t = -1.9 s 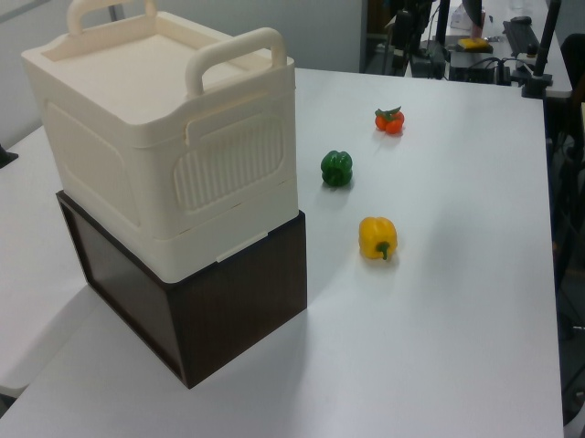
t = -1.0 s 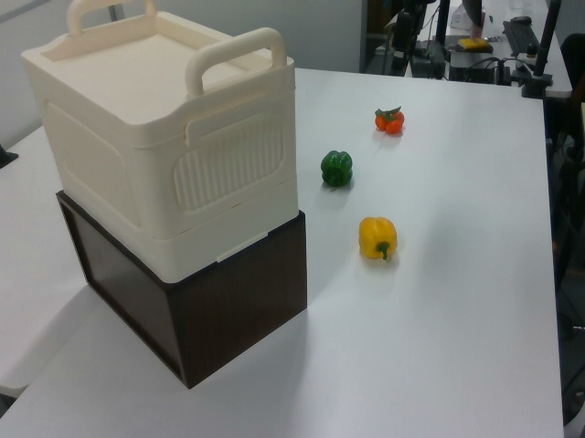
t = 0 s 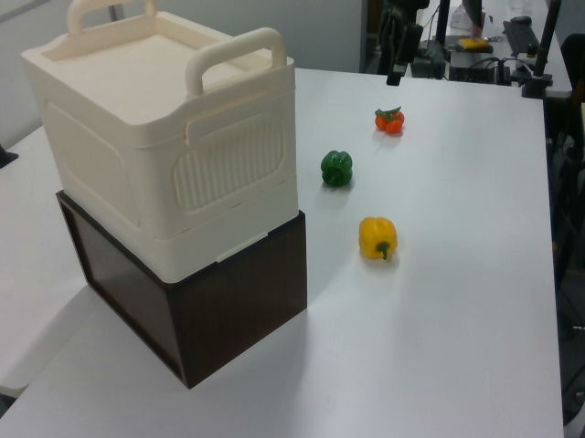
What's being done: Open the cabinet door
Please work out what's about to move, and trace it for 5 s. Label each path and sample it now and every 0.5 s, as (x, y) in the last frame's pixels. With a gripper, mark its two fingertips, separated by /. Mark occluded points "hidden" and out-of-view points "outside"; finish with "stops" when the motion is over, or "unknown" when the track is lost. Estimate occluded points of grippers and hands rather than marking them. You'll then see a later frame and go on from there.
cream cabinet door: hidden hidden hidden hidden hidden hidden hidden hidden (261, 106) (267, 99) (271, 88)
gripper: (382, 76)/(392, 87) (369, 84)/(379, 91) (327, 88)/(339, 98) (302, 97)/(315, 108) (285, 102)/(295, 111) (273, 108)/(283, 118) (275, 112)/(280, 117) (277, 112)/(282, 117) (299, 104)/(304, 108) (315, 92)/(319, 96) (330, 76)/(331, 77)

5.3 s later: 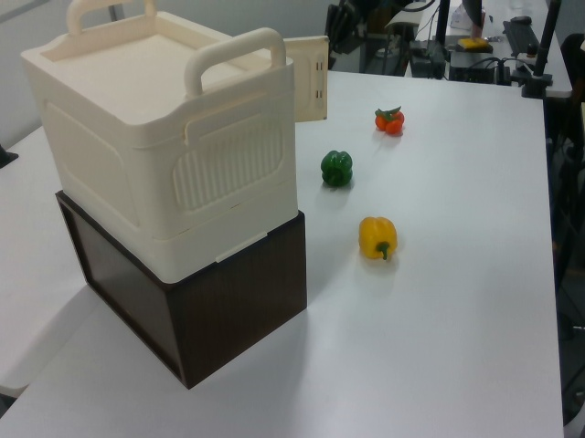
cream cabinet door: (273, 81) (272, 80) (272, 80) (272, 80) (272, 80) (271, 78) (266, 74) (261, 70) stops
gripper: (324, 68)/(324, 69) (307, 55)/(308, 57) (330, 40)/(334, 47) (342, 32)/(359, 51) (321, 25)/(331, 46) (313, 33)/(321, 54) (309, 25)/(312, 48) (333, 36)/(338, 56) (403, 37)/(417, 51) (434, 35)/(431, 46) (415, 47)/(406, 59)

